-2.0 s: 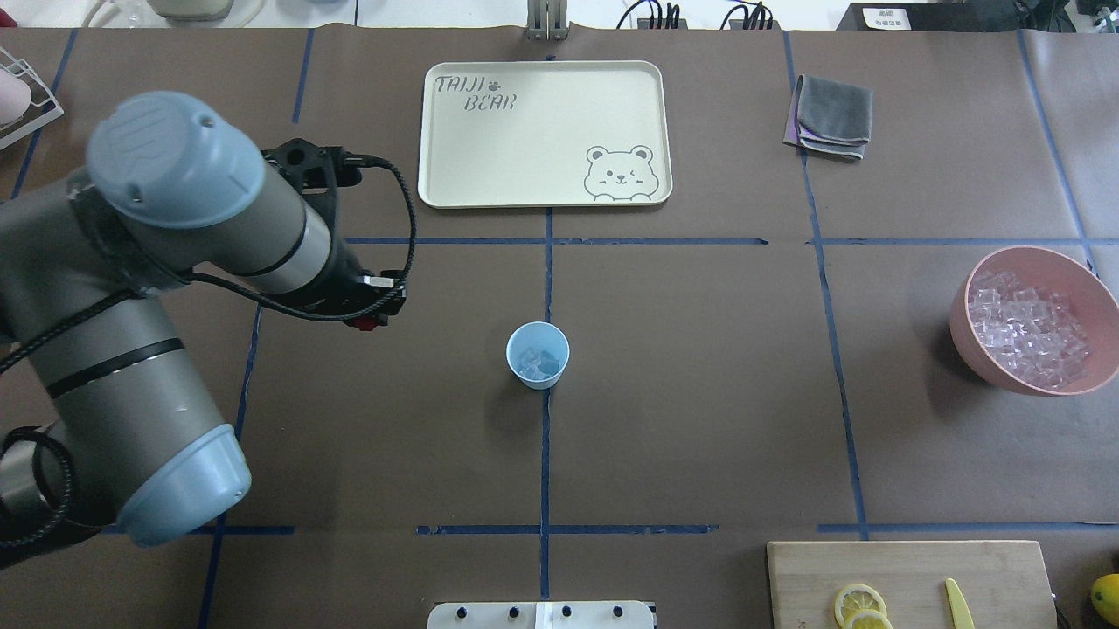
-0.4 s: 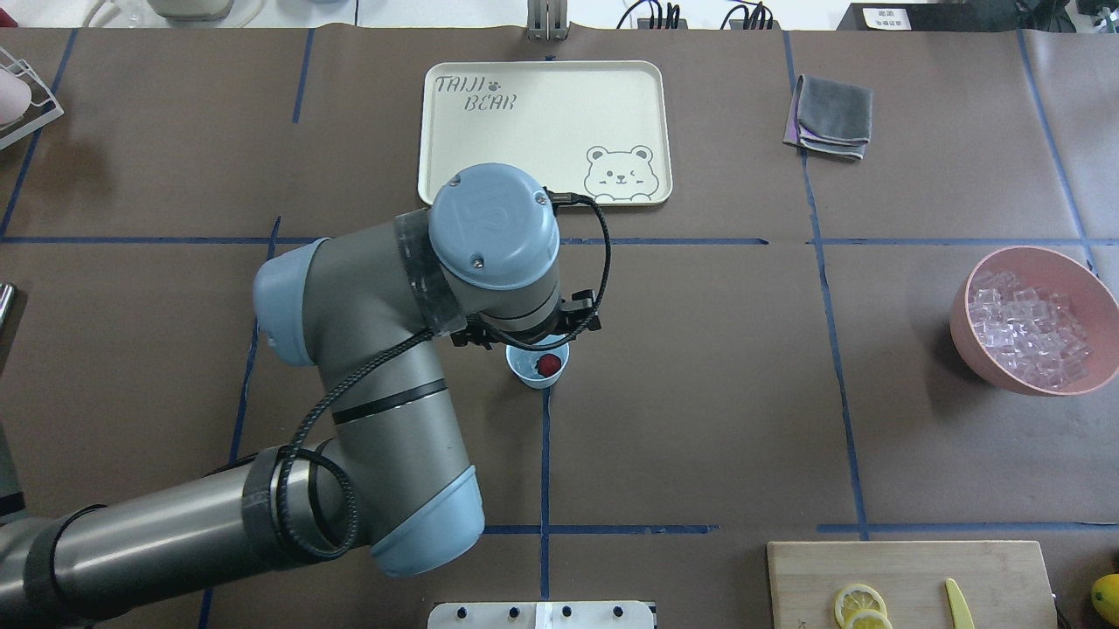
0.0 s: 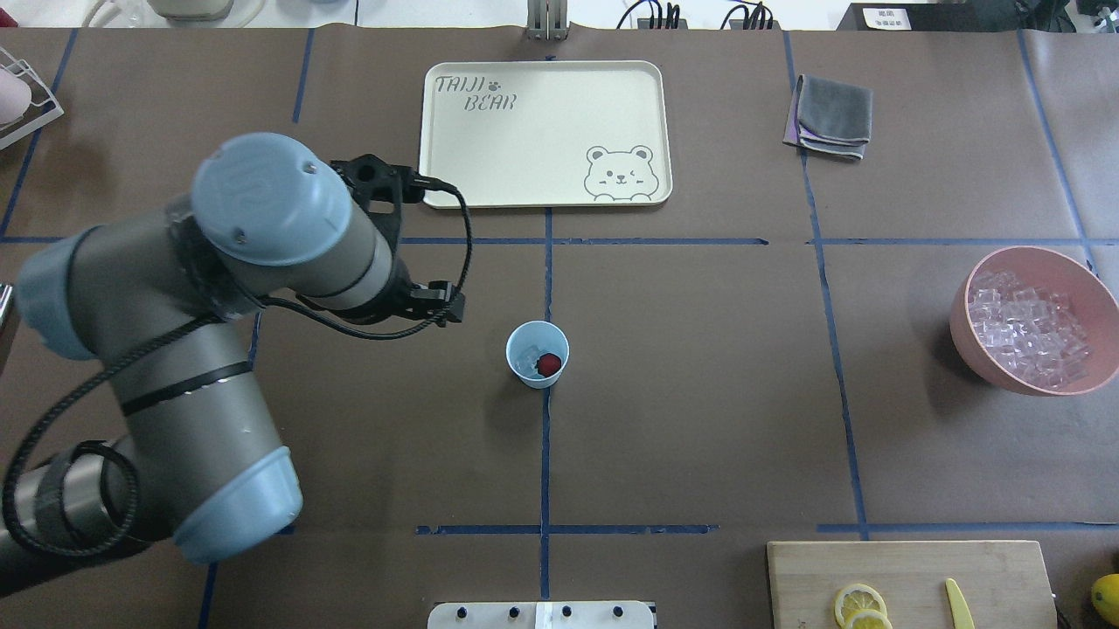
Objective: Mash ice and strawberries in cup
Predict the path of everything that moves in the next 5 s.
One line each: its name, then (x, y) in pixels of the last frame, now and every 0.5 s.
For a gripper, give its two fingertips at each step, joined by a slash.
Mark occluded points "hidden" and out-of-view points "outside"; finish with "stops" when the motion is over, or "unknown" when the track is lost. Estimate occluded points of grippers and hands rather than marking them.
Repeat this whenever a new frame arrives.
steel muddler with black tip: (2, 311) hidden (2, 311) (2, 311) (2, 311) (2, 311) (2, 311) (2, 311) (8, 309) (29, 295) (139, 182)
robot's left gripper: (359, 309)/(436, 316) (87, 231)/(165, 248) outside outside outside outside outside/(9, 325) outside/(16, 329) outside/(6, 326) (29, 276)/(47, 282) (152, 147)/(167, 157)

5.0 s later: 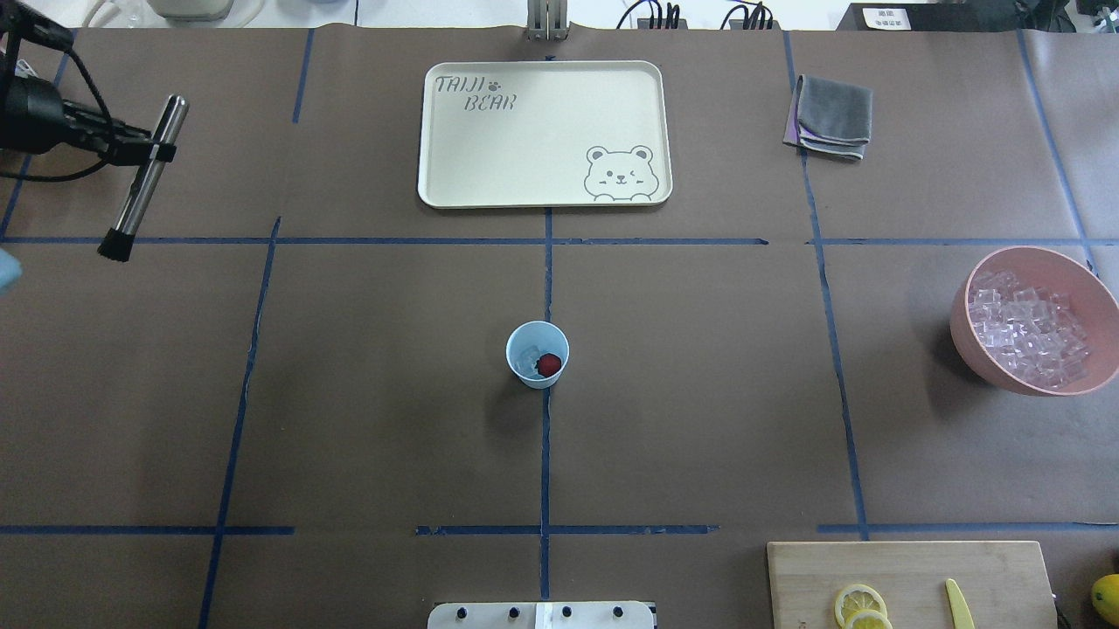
steel muddler with black tip: (143, 178) (273, 133) (481, 188) (530, 218) (541, 258) (532, 302) (538, 323) (542, 331) (540, 312) (539, 292) (560, 257)
robot's left gripper: (157, 142)/(172, 152) (319, 80)/(330, 96) (492, 156)/(501, 179) (551, 200)/(562, 227) (547, 267)/(557, 293) (535, 277)/(545, 301) (545, 305)/(556, 329) (541, 318)/(551, 341) (537, 319)/(548, 342) (539, 274)/(551, 298) (565, 230)/(579, 254)

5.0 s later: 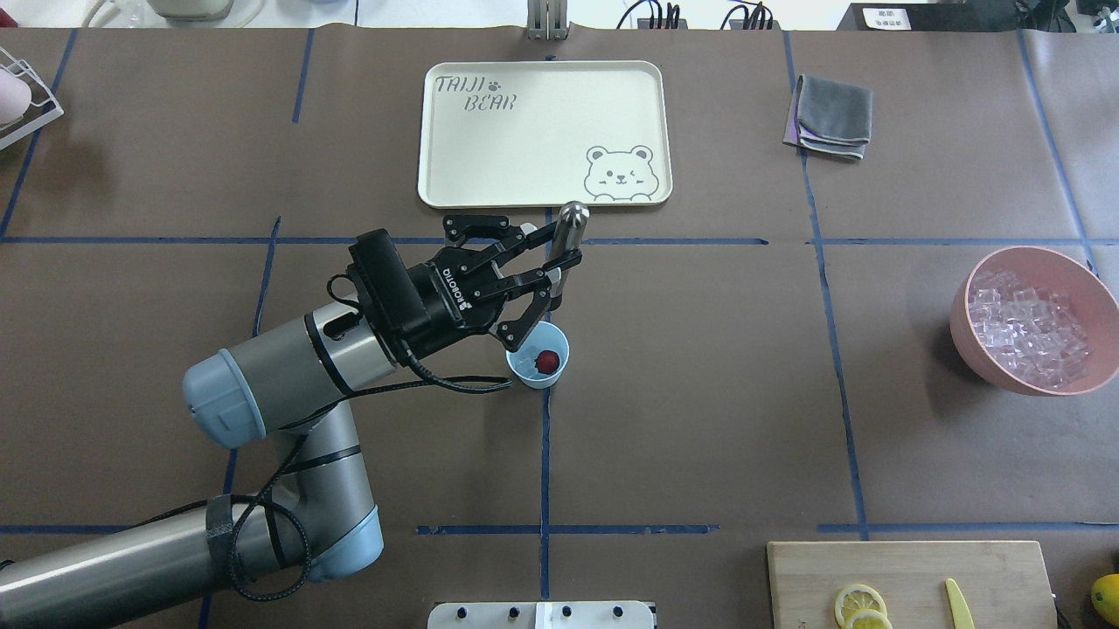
steel muddler with black tip: (561, 255) (549, 254) (502, 245) (366, 212) (243, 182) hidden hidden hidden hidden hidden hidden
robot's left gripper: (566, 229)/(580, 253) (567, 225)/(581, 249) (517, 222)/(531, 245) (408, 183)/(420, 206) (260, 146)/(276, 167) (104, 136)/(125, 154) outside outside outside outside outside

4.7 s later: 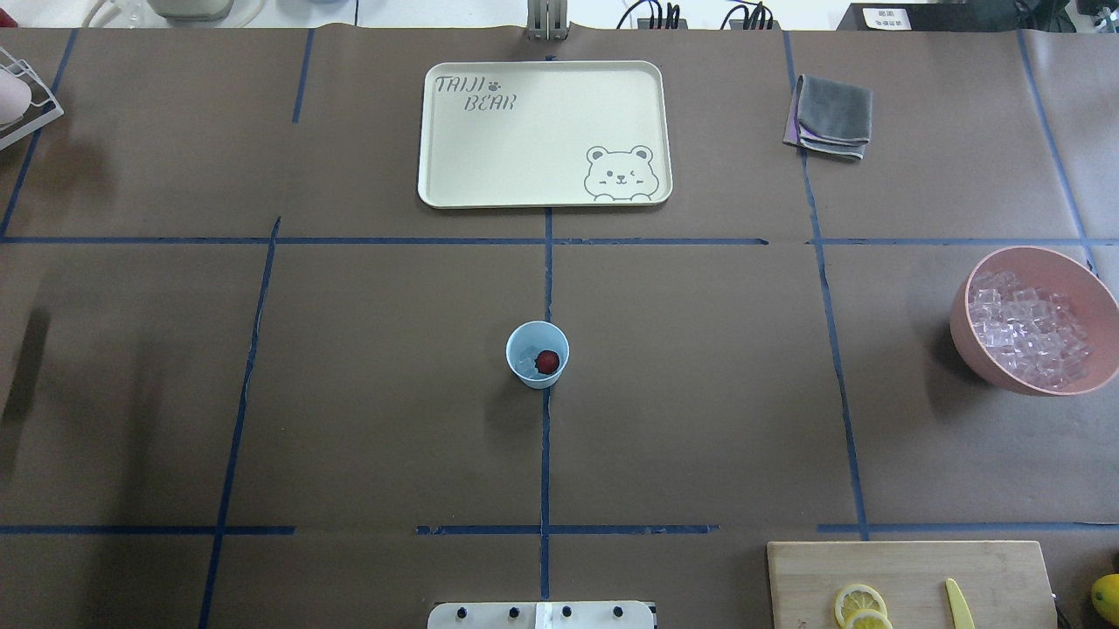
robot's left gripper: outside outside/(2, 333) outside/(5, 335) outside/(27, 326) outside outside outside outside stops

